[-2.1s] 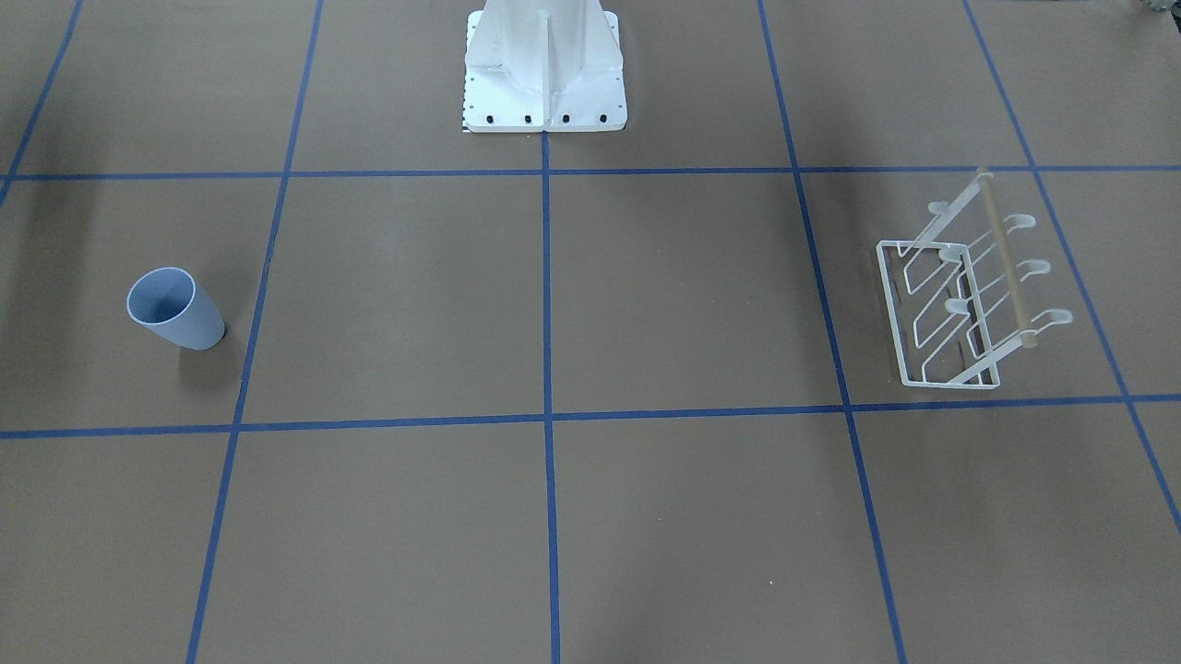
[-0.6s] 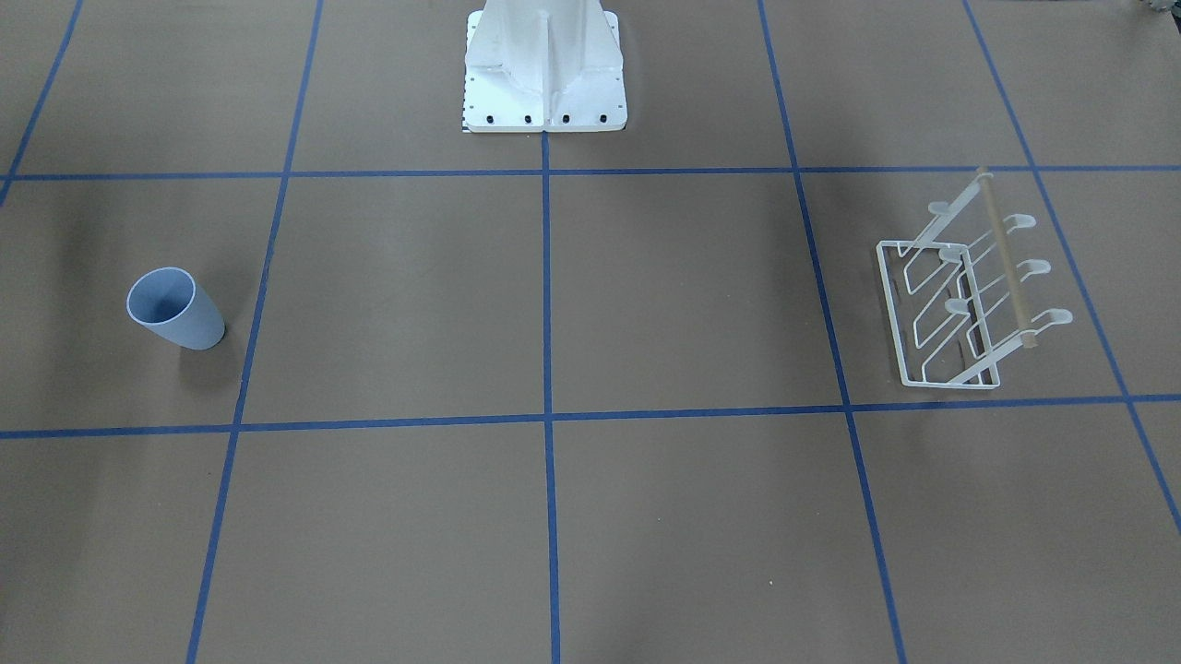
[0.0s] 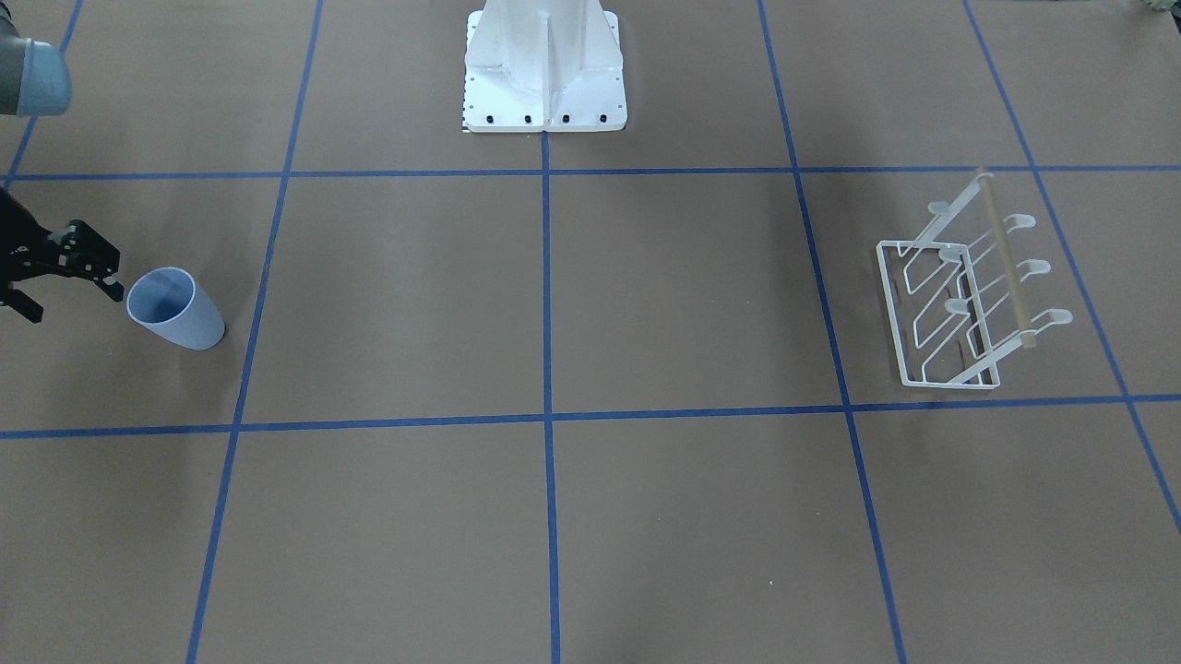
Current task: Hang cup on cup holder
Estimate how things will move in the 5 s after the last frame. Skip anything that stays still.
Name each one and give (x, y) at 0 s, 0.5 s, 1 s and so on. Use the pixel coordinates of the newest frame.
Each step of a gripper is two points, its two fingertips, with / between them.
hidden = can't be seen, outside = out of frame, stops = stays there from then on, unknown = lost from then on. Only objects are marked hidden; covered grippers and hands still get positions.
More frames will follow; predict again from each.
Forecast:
light blue cup: (177, 308) (177, 308) (185, 301) (195, 284) (206, 257) (217, 229) (219, 159) (260, 89) (324, 39) (409, 19) (484, 2)
robot's left gripper: outside outside outside outside outside outside/(1164, 186) (1056, 213)/(1010, 150) (839, 134)/(809, 53) (657, 34)/outside (588, 2)/outside outside
robot's right gripper: (117, 298)/(41, 319) (156, 305)/(91, 322) (153, 308)/(142, 311) (145, 300)/(142, 301) (153, 290)/(150, 292) (178, 241)/(176, 243) (185, 175)/(184, 179) (219, 117)/(219, 121) (303, 64)/(304, 68) (395, 41)/(396, 45) (470, 9)/(471, 13)

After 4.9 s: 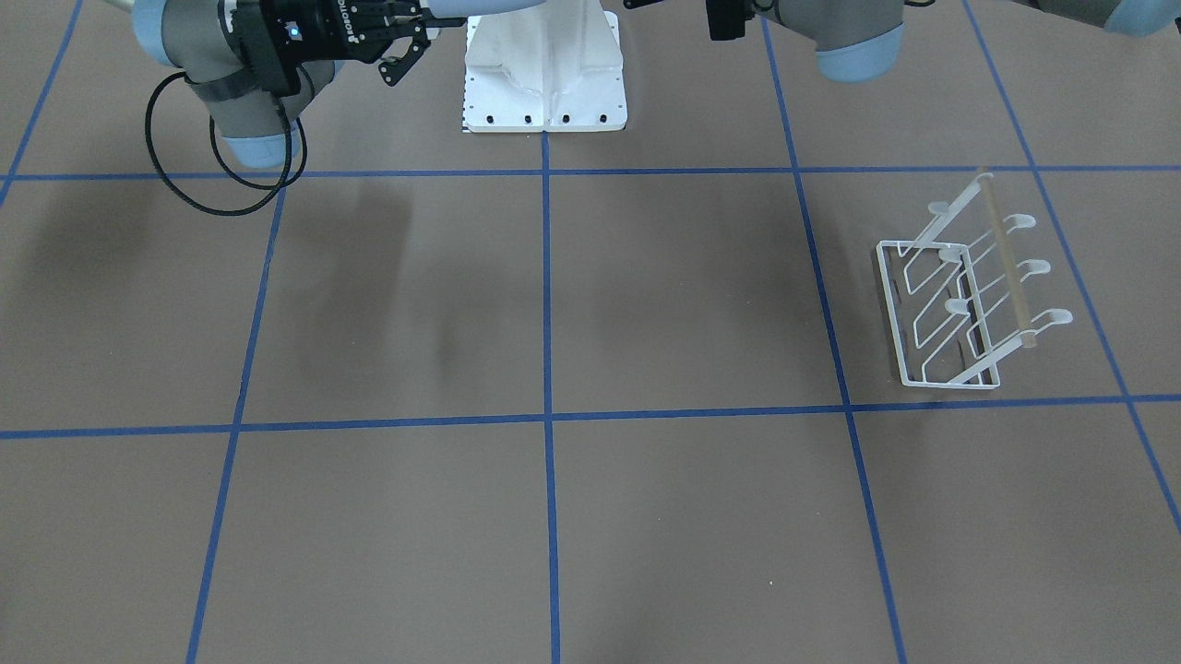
light blue cup: (484, 2) hidden hidden hidden hidden hidden hidden hidden hidden (642, 54) (735, 93)
robot's left gripper: outside outside outside outside outside outside outside outside (603, 2)/outside (684, 64)/(659, 10) (783, 101)/(749, 50)
robot's right gripper: (464, 12)/(465, 16) outside outside outside outside outside outside/(487, 6) outside/(436, 79) (370, 125)/(354, 196) (267, 264)/(222, 304) (136, 331)/(70, 350)

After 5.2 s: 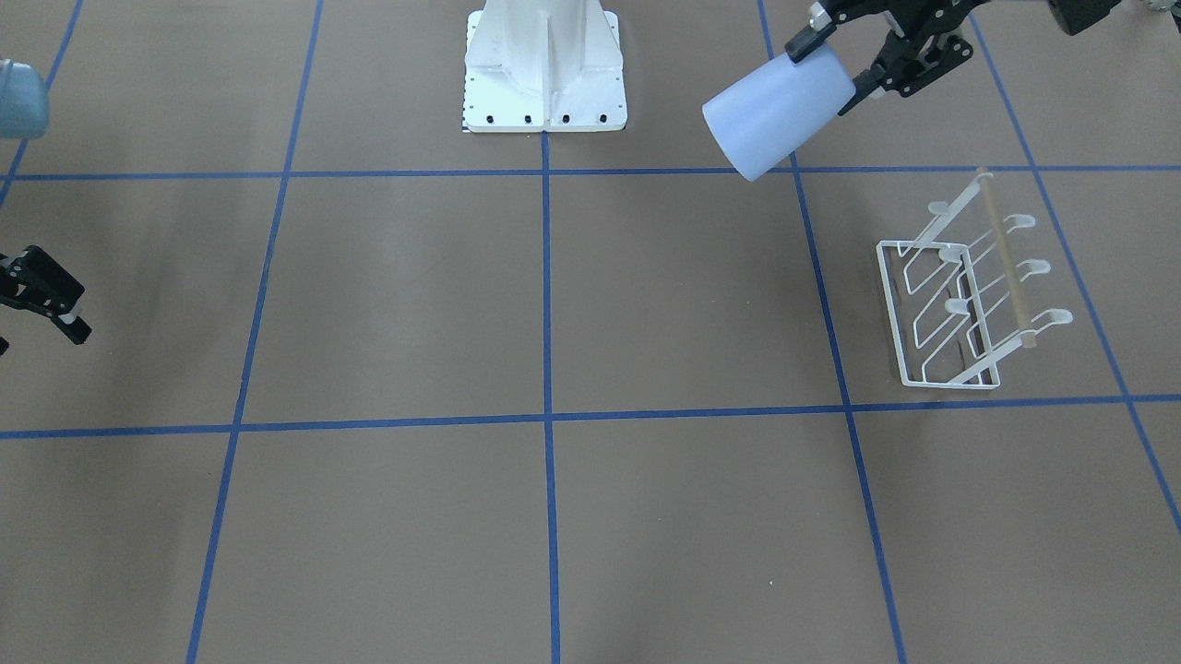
light blue cup: (777, 111) (852, 125) (899, 169) (941, 216) (983, 264) (988, 282) (983, 292) (974, 297) (963, 299) (951, 307) (939, 316)
robot's left gripper: (826, 111)/(787, 64) (908, 119)/(856, 83) (986, 151)/(923, 128) (1042, 180)/(975, 167) (1042, 245)/(977, 233) (1018, 282)/(957, 269) (1022, 285)/(960, 273) (1015, 289)/(955, 278) (1003, 289)/(946, 278) (987, 301)/(932, 291) (977, 307)/(920, 296)
robot's right gripper: (86, 340)/(11, 355) outside outside outside stops

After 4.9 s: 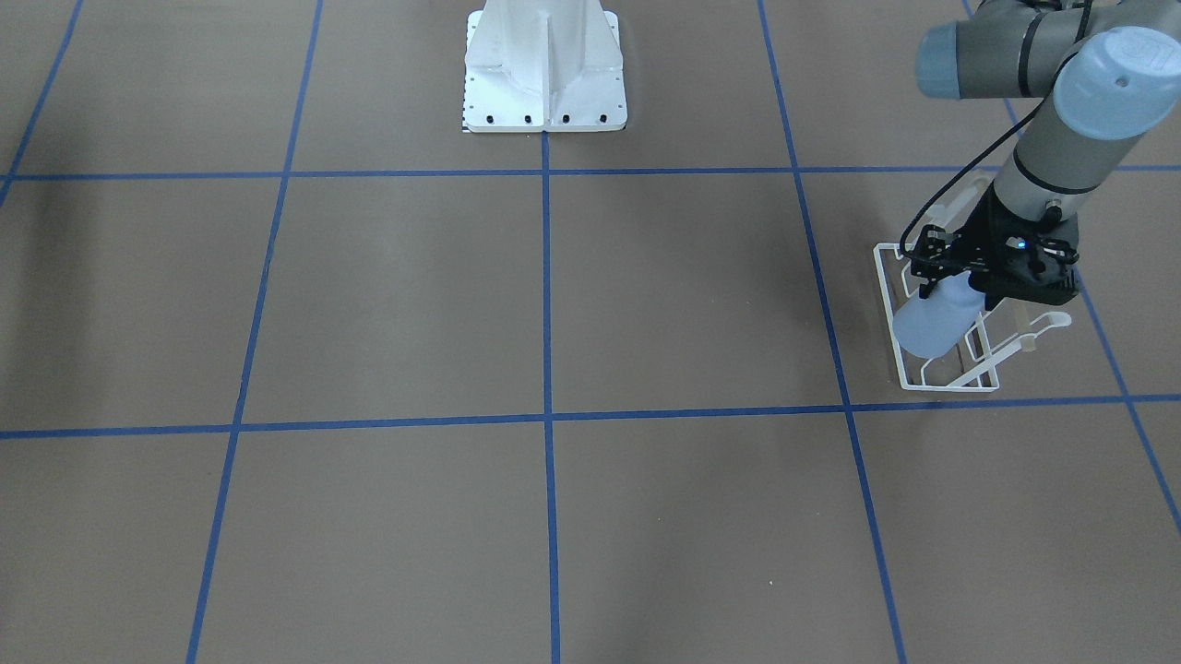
robot's left gripper: (977, 306)/(921, 295) (998, 312)/(920, 296) (1138, 321)/(1046, 302) outside outside outside outside outside stops

